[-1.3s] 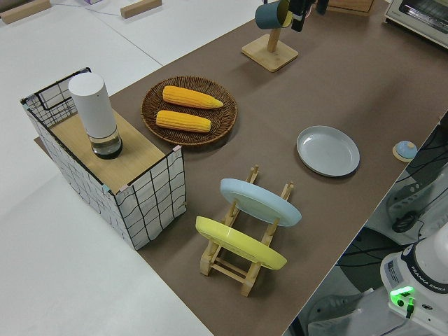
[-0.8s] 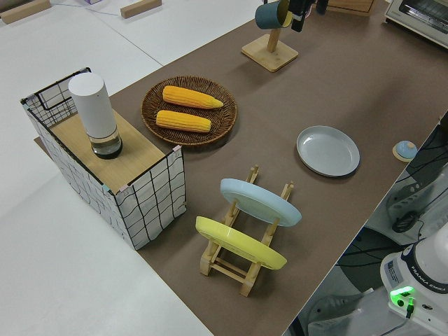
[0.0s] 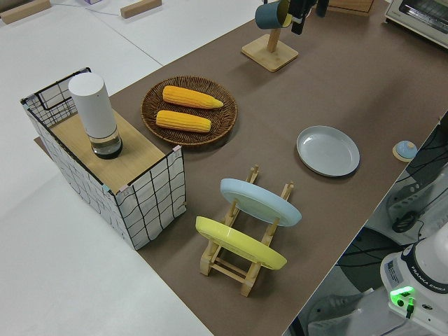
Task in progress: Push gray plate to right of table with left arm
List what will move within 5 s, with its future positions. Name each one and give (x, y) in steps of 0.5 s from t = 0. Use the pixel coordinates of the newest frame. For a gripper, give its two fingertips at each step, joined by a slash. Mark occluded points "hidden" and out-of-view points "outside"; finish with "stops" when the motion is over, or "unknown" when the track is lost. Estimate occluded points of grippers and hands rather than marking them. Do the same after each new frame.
gray plate: (328, 151) (328, 151) (328, 151) (328, 151) (328, 151) (328, 151) (328, 151) (324, 150) (319, 148) (320, 143) (331, 130)
black robot gripper: (296, 33)/(321, 16) (301, 80)/(324, 63) (306, 128)/(327, 111) (302, 145)/(323, 127) (296, 157)/(318, 138) (297, 162)/(319, 143) (298, 167)/(320, 148) (300, 166)/(314, 154) (302, 165)/(307, 160) (304, 161)/(308, 156) (318, 148)/(322, 144)

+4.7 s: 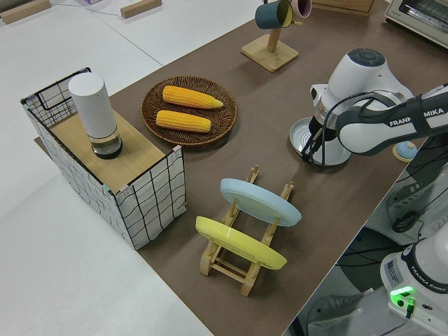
gray plate: (321, 141) (337, 124) (353, 106) (363, 92) (368, 81) stops
black robot gripper: (305, 160)/(309, 155) (325, 142)/(329, 138) (346, 124)/(350, 120) (359, 110)/(362, 107) (366, 99)/(369, 95) (365, 101)/(376, 88) (352, 95)/(366, 79) (339, 89)/(356, 70) (326, 76)/(344, 57) (313, 61)/(333, 44) (302, 48)/(323, 32)

